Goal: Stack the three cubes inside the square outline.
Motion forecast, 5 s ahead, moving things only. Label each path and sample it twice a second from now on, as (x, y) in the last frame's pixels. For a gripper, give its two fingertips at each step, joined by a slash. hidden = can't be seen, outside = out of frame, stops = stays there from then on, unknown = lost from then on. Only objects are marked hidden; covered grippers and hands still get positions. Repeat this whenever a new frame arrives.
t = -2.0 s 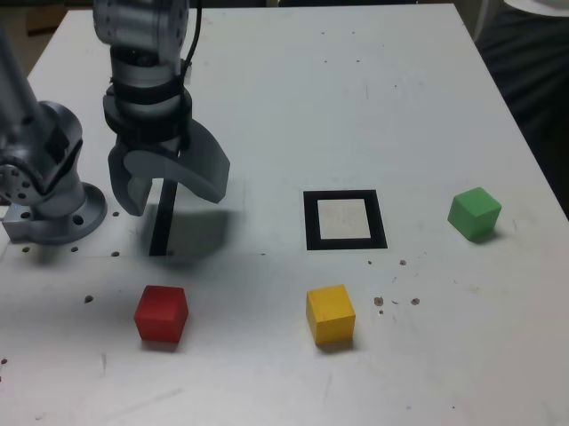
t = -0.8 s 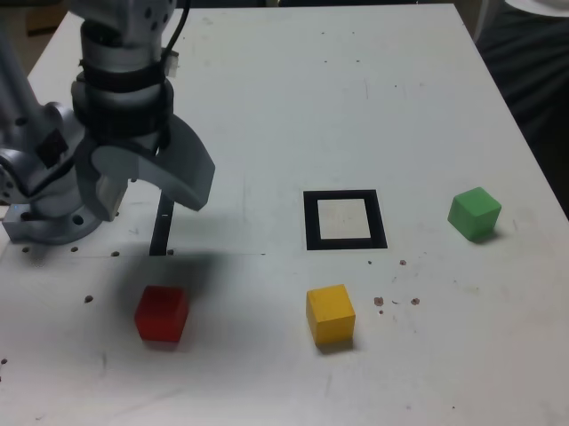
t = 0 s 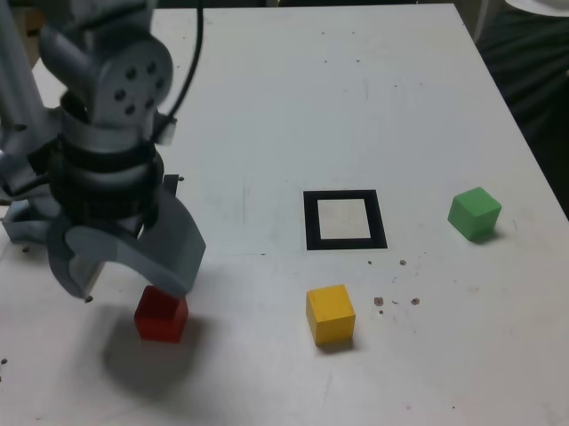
red cube: (162, 313) (162, 313) (162, 313) (169, 306) (208, 268) (246, 231) (289, 209) (335, 198) (346, 203) (349, 211) (350, 213)
gripper: (186, 303)/(94, 280) (191, 337)/(104, 312) (163, 332)/(128, 323) (166, 329)/(136, 321) (180, 311)/(150, 304) (241, 260)/(211, 253) (303, 214)/(274, 207) (341, 215)/(315, 209) (351, 217)/(326, 211) (398, 234)/(326, 215) (385, 210)/(310, 197)

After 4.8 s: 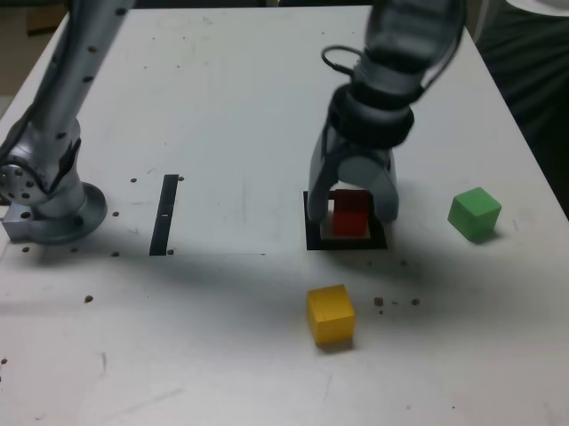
yellow cube: (331, 314) (331, 314) (331, 314) (331, 314) (331, 314) (331, 314) (320, 308) (297, 235) (313, 188) (333, 185) (352, 189)
gripper: (393, 229)/(320, 212) (381, 198)/(301, 183) (365, 266)/(277, 235) (353, 292)/(264, 282) (358, 330)/(279, 321) (322, 338)/(296, 335) (322, 337)/(296, 334) (296, 259)/(269, 255) (313, 208)/(287, 202) (344, 200)/(320, 193) (385, 221)/(328, 203)

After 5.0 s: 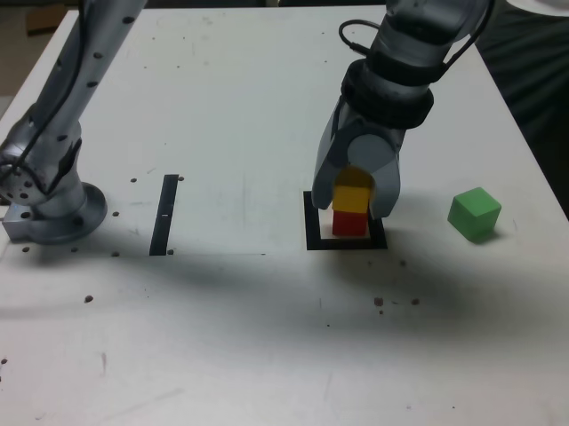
green cube: (475, 213) (475, 213) (475, 213) (475, 213) (475, 213) (475, 213) (475, 213) (474, 213) (463, 200) (427, 155) (383, 132)
gripper: (385, 221)/(328, 203) (397, 223)/(321, 198) (391, 170)/(314, 151) (458, 158)/(378, 132) (498, 193)/(431, 148) (500, 219)/(442, 169) (492, 246)/(449, 203) (472, 229)/(454, 211) (473, 230)/(454, 212) (444, 165)/(419, 152) (381, 134)/(354, 125)

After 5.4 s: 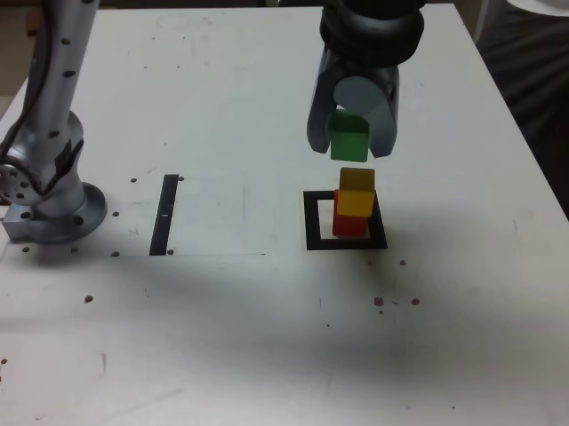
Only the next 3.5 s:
green cube: (349, 135) (353, 148) (357, 161) stops
gripper: (361, 151)/(332, 145) (363, 161)/(334, 155) (397, 179)/(336, 166) (408, 181)/(327, 163) (362, 126)/(277, 115) (247, 148)/(164, 137) (208, 202)/(130, 192) (202, 207)/(123, 195)

